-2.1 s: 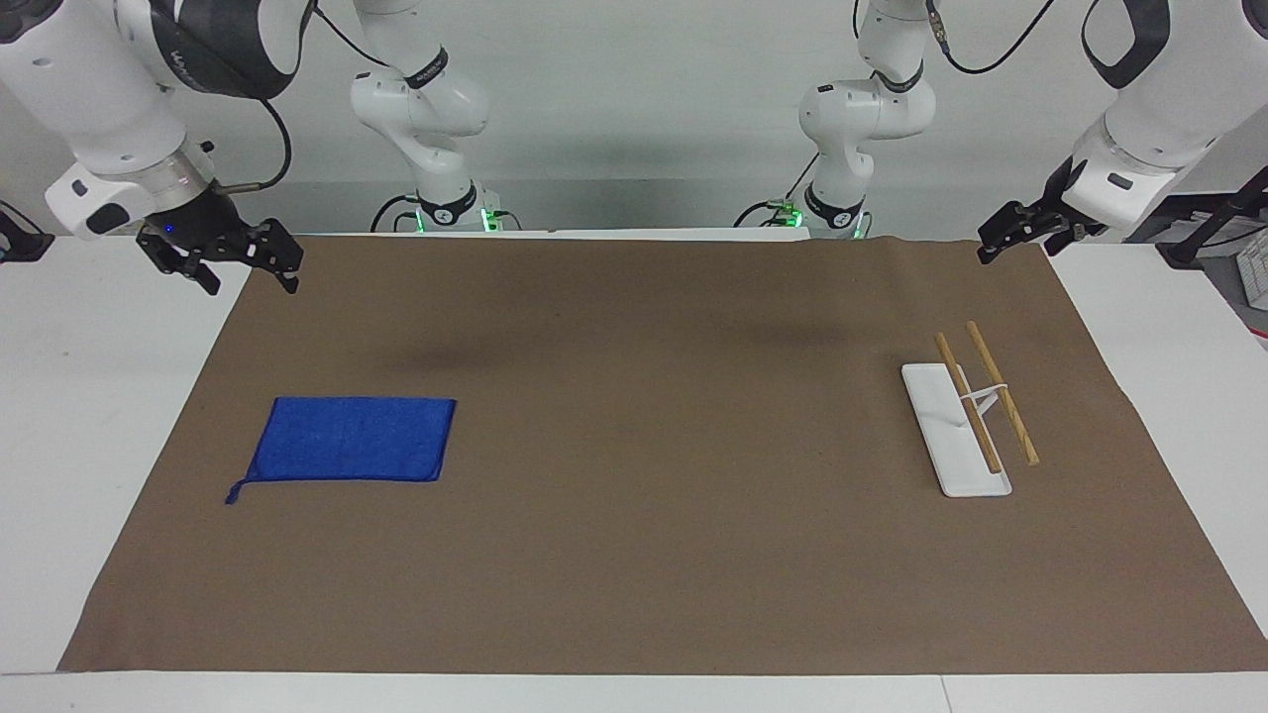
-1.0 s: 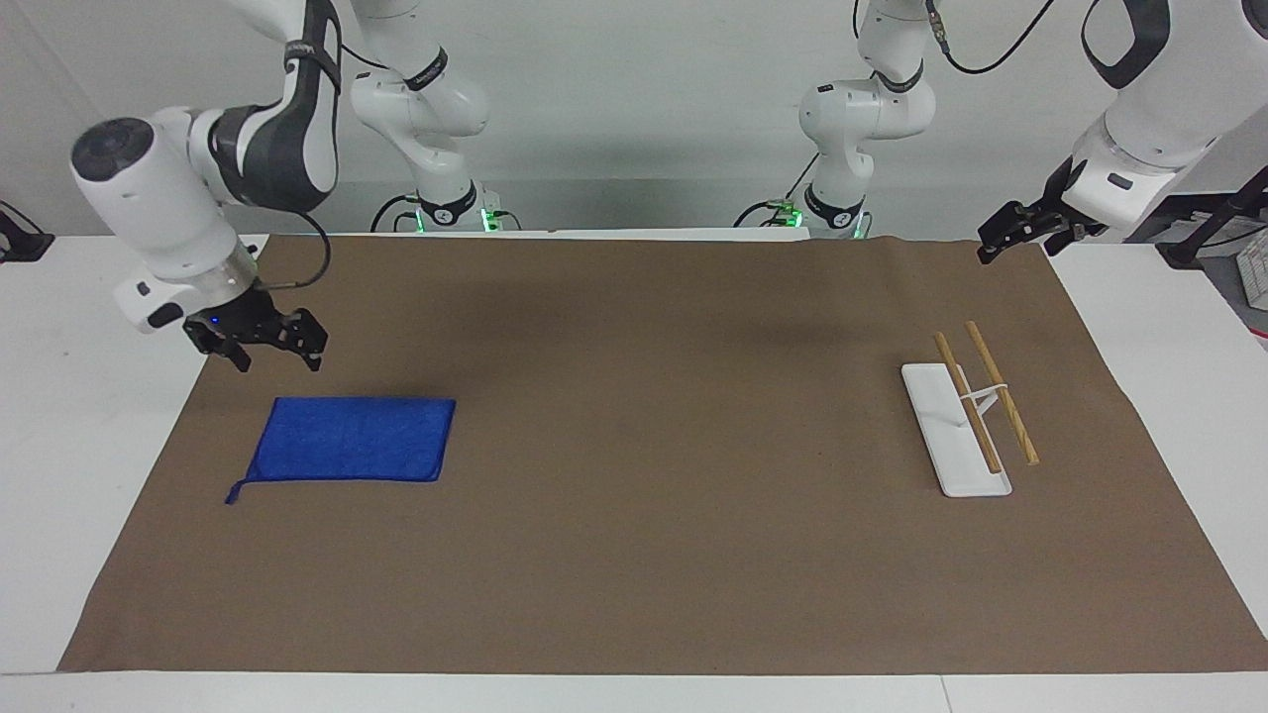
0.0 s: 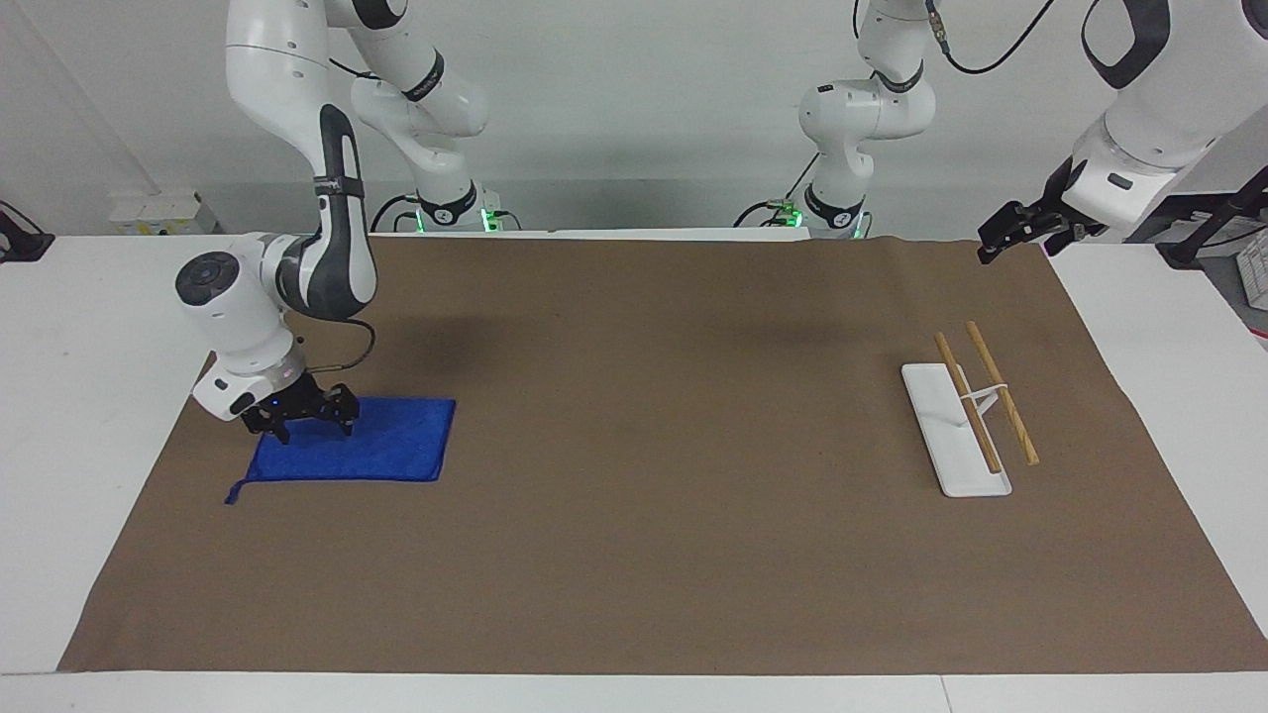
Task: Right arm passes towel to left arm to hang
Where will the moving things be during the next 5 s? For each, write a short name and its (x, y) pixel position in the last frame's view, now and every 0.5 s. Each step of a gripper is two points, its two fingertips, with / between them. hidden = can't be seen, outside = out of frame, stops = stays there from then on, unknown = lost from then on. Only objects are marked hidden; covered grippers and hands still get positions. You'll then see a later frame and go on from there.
blue towel: (351, 440) (351, 440) (353, 439) (371, 430) (416, 411) (526, 384) (660, 357) (737, 337) (754, 328) stops
robot's left gripper: (987, 257)/(1048, 249) (987, 257)/(1048, 249) (987, 257)/(1048, 249) (987, 257)/(1048, 249) (987, 257)/(1048, 249) (977, 294)/(1006, 261) (924, 364)/(897, 314) (846, 366)/(814, 319) (825, 367)/(795, 320) (809, 353)/(785, 305) (805, 355)/(786, 320)
robot's right gripper: (291, 442)/(349, 434) (302, 445)/(357, 437) (317, 446)/(344, 442) (338, 436)/(345, 435) (385, 399)/(392, 399) (524, 364)/(530, 367) (658, 341)/(662, 344) (746, 321)/(749, 325) (751, 318)/(754, 322) stops

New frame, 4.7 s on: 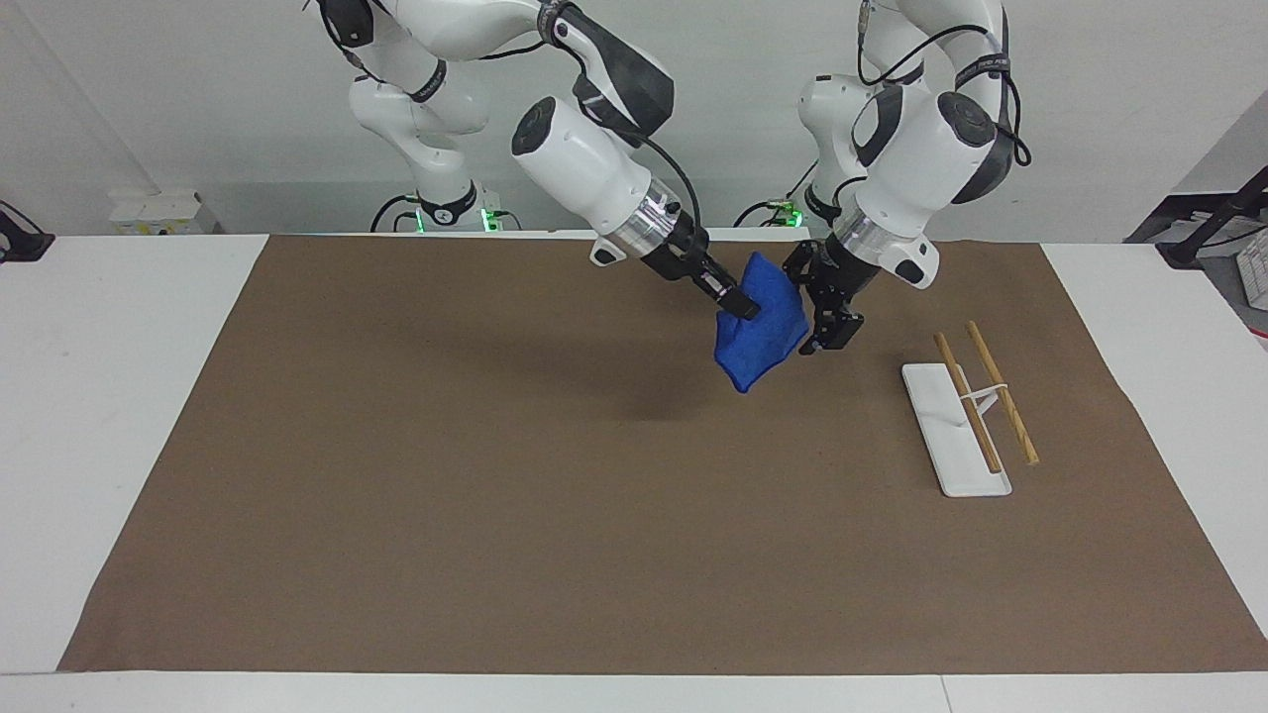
blue towel: (759, 323) (762, 325) (765, 328) (765, 352) (822, 374) (898, 389) (917, 386) (919, 384) (931, 381) (972, 392) (1003, 398)
robot's left gripper: (806, 353)/(782, 306) (803, 350)/(794, 334) (806, 346)/(805, 344) (815, 349)/(814, 348) (870, 356)/(869, 355) (930, 365)/(929, 363) (959, 368)/(958, 367) (952, 365)/(951, 364) (971, 355)/(970, 354) (1028, 368)/(1028, 367) (1061, 379)/(1061, 378)
robot's right gripper: (755, 314)/(759, 318) (755, 314)/(759, 317) (755, 314)/(759, 317) (747, 306)/(762, 324) (657, 314)/(703, 329) (441, 349)/(502, 356) (253, 332)/(321, 335) (244, 309)/(313, 311) (244, 309)/(312, 311) (235, 306)/(304, 308) (236, 299)/(305, 301)

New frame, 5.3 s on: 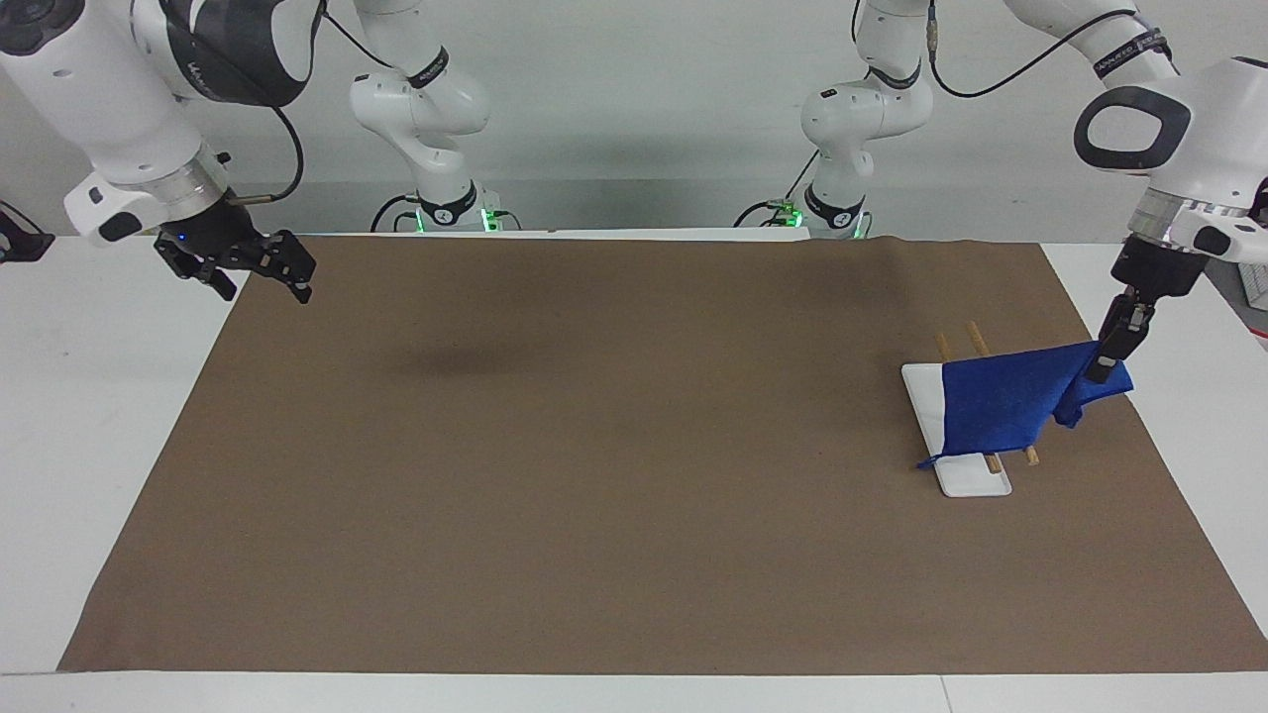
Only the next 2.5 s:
blue towel: (1012, 398) (1024, 396) (1010, 403) (980, 417) stops
robot's left gripper: (1099, 377)/(1099, 376) (1118, 374)/(1118, 374) (1087, 381)/(1088, 379) (1105, 379)/(1110, 362) (1095, 326)/(1127, 300) (1003, 240)/(1064, 230)

